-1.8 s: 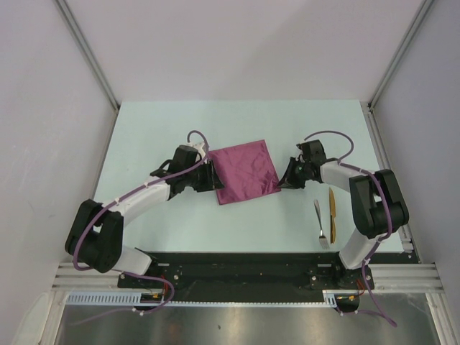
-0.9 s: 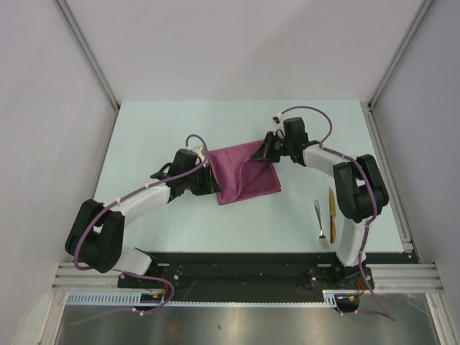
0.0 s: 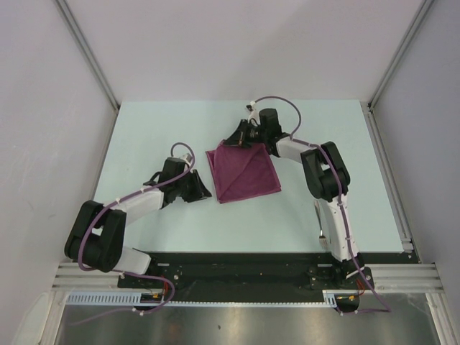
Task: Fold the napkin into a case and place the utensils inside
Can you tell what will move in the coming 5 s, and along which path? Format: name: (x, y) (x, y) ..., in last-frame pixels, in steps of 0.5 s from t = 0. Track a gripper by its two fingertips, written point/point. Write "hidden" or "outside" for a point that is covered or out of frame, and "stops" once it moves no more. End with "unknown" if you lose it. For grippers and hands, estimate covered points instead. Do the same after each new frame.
robot's left gripper: (207, 196)/(210, 195) (207, 196)/(210, 195) (210, 195)/(212, 194) (215, 190)/(219, 188) (219, 190)/(221, 188) (221, 202)/(222, 201) (217, 201)/(224, 196) (212, 142)/(221, 139) (211, 152)/(217, 151) (214, 155)/(214, 155) (211, 150)/(211, 150)
robot's right gripper: (224, 144)/(224, 144) (219, 152)/(219, 152) (214, 151)/(215, 152) (233, 140)/(236, 142) (252, 145)/(253, 146) (253, 147)/(253, 147) (250, 141)/(251, 141) (258, 135)/(260, 137) (266, 136)/(269, 139) (261, 141)/(263, 143) (254, 145)/(256, 146)

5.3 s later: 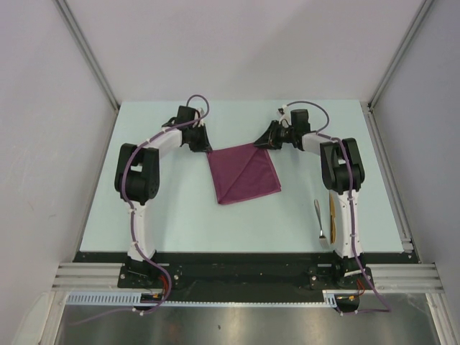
robot's left gripper: (211, 151)/(211, 150) (210, 151)/(211, 150) (200, 156)/(208, 154) (217, 157)/(217, 156) (217, 153)/(217, 153) (215, 156)/(215, 156) (215, 156)/(215, 156) (213, 154)/(214, 153) (193, 136)/(199, 130) (180, 151)/(185, 144) (182, 153)/(188, 146)
robot's right gripper: (255, 144)/(256, 145) (256, 142)/(256, 143) (255, 140)/(257, 142) (248, 139)/(252, 141) (214, 179)/(215, 180) (217, 194)/(218, 194) (219, 197)/(220, 197) (219, 198)/(221, 198) (212, 195)/(221, 191) (217, 201)/(226, 196) (219, 201)/(225, 197)

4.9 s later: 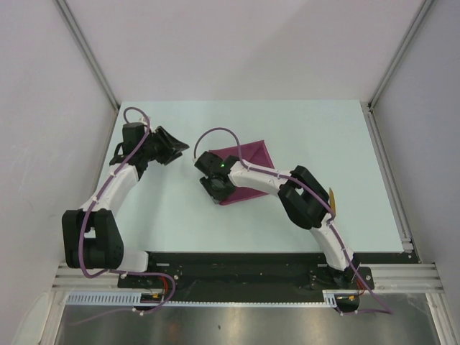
magenta cloth napkin: (244, 172) (244, 171) (244, 170) (244, 168) (244, 168) (238, 172) (227, 179) (182, 184) (168, 186) (198, 198) (225, 204)
robot's left gripper: (182, 153)/(187, 146) (182, 156)/(188, 149) (189, 167)/(197, 156) (205, 161)/(212, 149) (207, 158)/(215, 148) (213, 156)/(215, 153) (211, 154)/(211, 154) (165, 145)/(165, 145) (162, 140)/(162, 140) (236, 175)/(236, 175) (254, 171)/(254, 171)
robot's right gripper: (218, 201)/(225, 197) (223, 198)/(225, 197) (223, 194)/(223, 194) (223, 183)/(223, 183) (222, 183)/(222, 183) (223, 182)/(223, 182) (218, 184)/(218, 184) (165, 196)/(165, 196) (159, 202)/(159, 202) (231, 219)/(231, 219) (252, 219)/(252, 219)

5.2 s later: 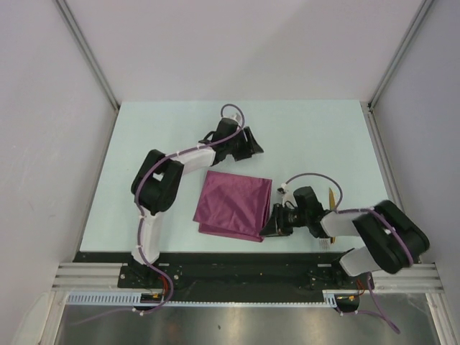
robot's left gripper: (253, 156)/(263, 152) (238, 157)/(251, 158) (251, 218)/(262, 221) (255, 228)/(265, 233) (261, 231)/(261, 231) (271, 233)/(271, 233) (262, 224)/(277, 230) (229, 176)/(235, 174) (222, 179)/(227, 177) (208, 167)/(221, 165) (199, 220)/(213, 219)
robot's right gripper: (260, 233)/(262, 233) (275, 201)/(285, 205) (272, 184)/(278, 187) (270, 183)/(275, 185) (268, 183)/(269, 184) (268, 183)/(269, 184) (267, 179)/(273, 182) (264, 195)/(273, 196) (265, 236)/(268, 237) (249, 213)/(259, 212) (237, 206)/(249, 205)

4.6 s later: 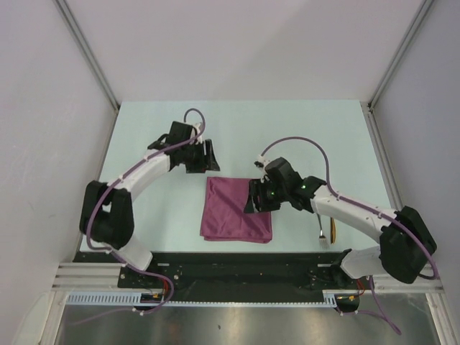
magenta cloth napkin: (236, 209) (236, 209) (236, 209) (236, 209) (236, 209) (236, 209) (237, 209) (239, 209) (242, 210) (247, 211) (251, 211)
robot's left gripper: (206, 172)/(219, 169) (199, 221)/(214, 220) (202, 211)/(214, 209) (185, 182)/(197, 176) (159, 165)/(176, 155) (165, 168)/(181, 159) (165, 168)/(181, 159) (163, 167)/(180, 159) (176, 172)/(193, 165) (198, 188)/(213, 181) (219, 192)/(229, 187)
robot's right gripper: (245, 211)/(256, 210) (238, 206)/(250, 204) (248, 206)/(260, 206) (229, 208)/(244, 206) (204, 206)/(221, 205) (198, 211)/(214, 209) (203, 212)/(215, 211) (212, 213)/(214, 213) (217, 215)/(217, 215) (224, 210)/(224, 210) (236, 210)/(236, 210)

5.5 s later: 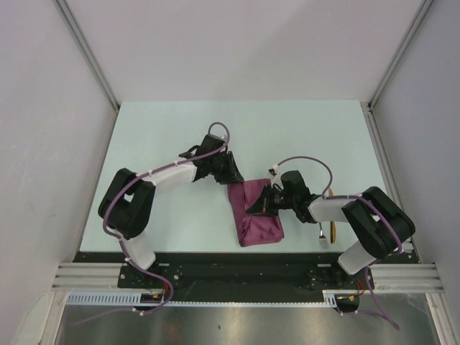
robot's left gripper: (239, 182)/(243, 180) (249, 185)/(252, 184) (249, 187)/(251, 186) (249, 187)/(253, 186) (245, 194)/(247, 193) (247, 192)/(248, 191) (249, 199)/(252, 198) (259, 208)/(273, 208) (272, 226)/(287, 229) (273, 228)/(286, 231) (275, 232)/(277, 232)
robot's right gripper: (247, 212)/(247, 212) (254, 214)/(254, 214) (256, 216)/(256, 216) (258, 213)/(265, 214) (252, 229)/(255, 229) (254, 238)/(256, 238) (267, 220)/(276, 221) (282, 219)/(294, 224) (321, 194)/(335, 207) (322, 195)/(337, 207) (301, 189)/(314, 198)

